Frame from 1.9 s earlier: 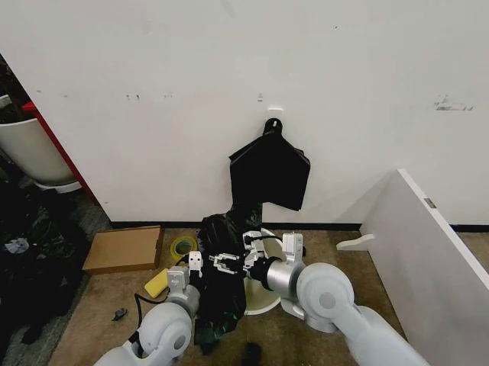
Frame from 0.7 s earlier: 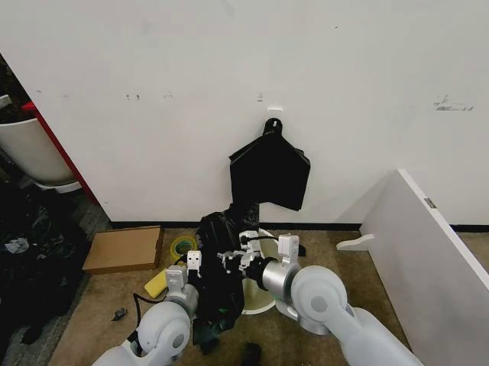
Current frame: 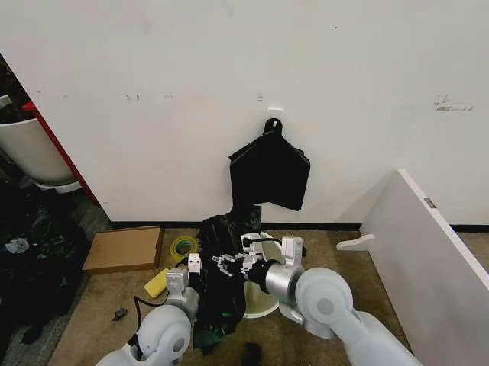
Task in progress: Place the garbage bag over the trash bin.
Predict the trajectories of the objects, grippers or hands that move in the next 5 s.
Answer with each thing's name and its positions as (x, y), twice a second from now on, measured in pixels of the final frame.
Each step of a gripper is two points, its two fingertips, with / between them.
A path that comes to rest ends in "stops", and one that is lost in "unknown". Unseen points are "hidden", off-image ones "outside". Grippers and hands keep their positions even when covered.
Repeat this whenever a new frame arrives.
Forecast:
black garbage bag: (223, 271) (225, 272) (226, 268) (227, 263) (229, 259) (232, 258) (236, 257) (238, 256) stops
robot's left gripper: (214, 258)/(216, 258) (215, 258)/(217, 258) (218, 259)/(219, 259) (214, 258)/(215, 258) (208, 256)/(210, 256) (206, 254)/(207, 254) (206, 255)/(208, 255) (205, 253)/(207, 253) (208, 253)/(209, 253) stops
robot's right gripper: (218, 255)/(209, 255) (216, 253)/(207, 254) (211, 254)/(211, 254) (227, 241)/(227, 241) (272, 225)/(272, 225) (303, 222)/(303, 222) (285, 236)/(270, 247) (284, 246)/(257, 267) (256, 270)/(236, 304) (243, 284)/(231, 302) (240, 293)/(239, 295)

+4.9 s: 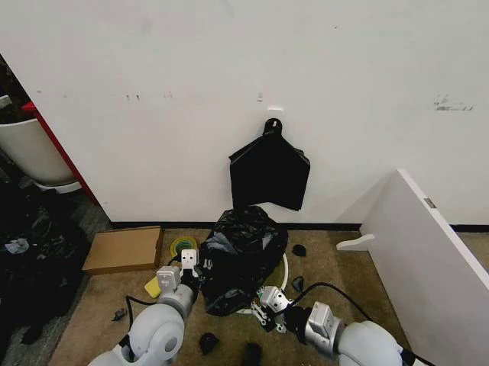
pale green trash bin with white rim: (246, 270) (249, 271) (249, 269) (248, 268) (244, 263) (240, 258) (239, 256) (243, 260) (247, 264) (249, 266) (250, 268)
robot's left gripper: (210, 253)/(211, 253) (213, 259)/(214, 258) (211, 261)/(212, 261) (211, 265)/(213, 265) (208, 263)/(209, 262) (204, 254)/(205, 254) (201, 251)/(202, 250) (208, 252)/(210, 252) (211, 254)/(212, 254) (213, 259)/(215, 258) (214, 259)/(215, 258)
robot's right gripper: (239, 291)/(236, 296) (246, 315)/(246, 315) (262, 308)/(262, 308) (280, 300)/(280, 300) (277, 289)/(274, 295) (283, 289)/(276, 314) (306, 251)/(282, 277) (279, 240)/(264, 270) (261, 245)/(253, 269) (251, 254)/(250, 271) (255, 263)/(255, 266)

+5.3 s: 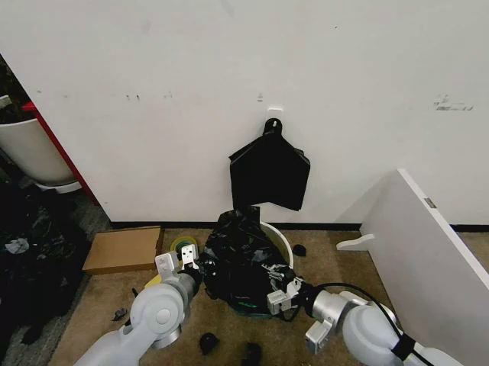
black garbage bag: (244, 264) (244, 264) (246, 266) (247, 268) (241, 268) (238, 268) (244, 269) (246, 269) (248, 266) (235, 253) (234, 246)
pale green trash bin with white rim: (250, 268) (251, 268) (253, 270) (254, 272) (247, 274) (243, 272) (247, 274) (249, 276) (251, 275) (241, 265) (241, 256)
robot's left gripper: (214, 259)/(215, 259) (215, 259)/(216, 259) (218, 261)/(219, 260) (218, 262)/(220, 262) (211, 258)/(212, 258) (209, 248)/(210, 248) (215, 248)/(217, 248) (225, 253)/(227, 254) (225, 238)/(226, 239) (203, 227)/(205, 227) (200, 229)/(201, 229)
robot's right gripper: (257, 263)/(257, 263) (261, 262)/(263, 270) (254, 254)/(260, 271) (251, 260)/(253, 268) (246, 273)/(246, 273) (253, 241)/(253, 241) (273, 231)/(273, 231) (287, 238)/(287, 238) (290, 261)/(290, 261) (282, 268)/(281, 268) (282, 273)/(279, 275)

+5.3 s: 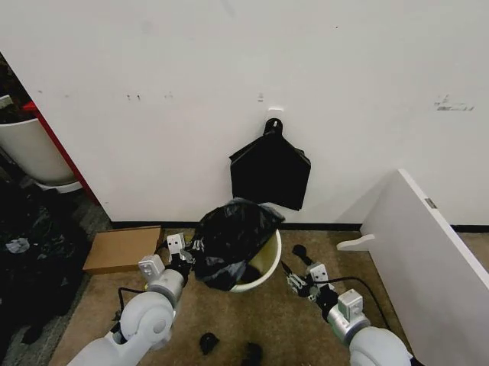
black garbage bag: (234, 241) (238, 241) (243, 239) (244, 240) (246, 240) (246, 238) (247, 238) (248, 244) (248, 244) (246, 240) (251, 245)
pale green trash bin with white rim: (241, 251) (245, 251) (251, 251) (253, 252) (254, 252) (252, 248) (248, 245) (248, 248) (248, 249) (246, 247) (251, 252)
robot's left gripper: (200, 233)/(202, 232) (205, 235)/(206, 235) (210, 234)/(212, 233) (213, 234)/(214, 233) (214, 233)/(215, 233) (210, 232)/(211, 232) (206, 232)/(207, 232) (206, 231)/(207, 231) (207, 234)/(208, 233) (203, 233)/(204, 233) (213, 239)/(214, 238)
robot's right gripper: (296, 259)/(283, 265) (306, 254)/(276, 257) (278, 256)/(254, 249) (276, 258)/(256, 250) (267, 255)/(259, 252) (269, 251)/(269, 250) (293, 257)/(293, 257) (301, 273)/(300, 273) (298, 270)/(293, 269) (322, 263)/(301, 261) (291, 266)/(261, 280)

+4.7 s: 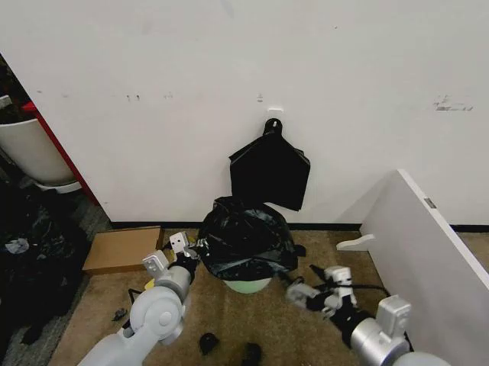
black garbage bag: (247, 241) (254, 247) (259, 249) (257, 250) (256, 252) (255, 254) (261, 252) (261, 253) (252, 249) (248, 254) (257, 261)
pale green trash bin with white rim: (247, 249) (254, 255) (259, 256) (258, 257) (257, 257) (257, 258) (261, 258) (262, 259) (253, 252) (249, 256) (257, 263)
robot's left gripper: (206, 235)/(207, 234) (213, 239)/(214, 239) (216, 240)/(217, 240) (218, 239)/(219, 239) (216, 237)/(217, 236) (218, 239)/(219, 239) (222, 244)/(223, 244) (220, 244)/(221, 244) (214, 240)/(215, 240) (210, 240)/(211, 239) (221, 244)/(222, 244)
robot's right gripper: (308, 267)/(280, 273) (285, 269)/(256, 281) (276, 272)/(261, 278) (273, 275)/(273, 275) (267, 284)/(266, 284) (263, 305)/(263, 306) (283, 300)/(283, 300) (282, 300)/(278, 307) (277, 301)/(264, 330) (296, 261)/(274, 287) (299, 235)/(273, 258)

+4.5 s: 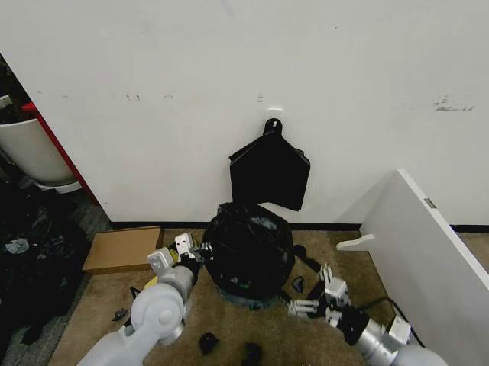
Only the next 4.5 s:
black garbage bag: (248, 254) (257, 261) (264, 268) (265, 270) (266, 266) (272, 263) (276, 264) (280, 264) (284, 264) (288, 264)
pale green trash bin with white rim: (249, 256) (257, 263) (263, 269) (265, 271) (265, 268) (271, 265) (276, 265) (280, 265) (284, 265) (288, 265)
robot's left gripper: (210, 240)/(211, 239) (221, 244)/(222, 244) (230, 245)/(231, 245) (231, 245)/(232, 245) (229, 238)/(230, 238) (237, 235)/(238, 235) (243, 230)/(244, 231) (217, 218)/(218, 218) (211, 226)/(212, 225) (255, 235)/(256, 236)
robot's right gripper: (296, 261)/(274, 287) (299, 235)/(273, 258) (294, 237)/(277, 252) (289, 247)/(286, 249) (301, 227)/(301, 227) (314, 229)/(314, 229) (320, 244)/(320, 244) (325, 246)/(318, 248) (341, 234)/(320, 234) (293, 260)/(290, 260)

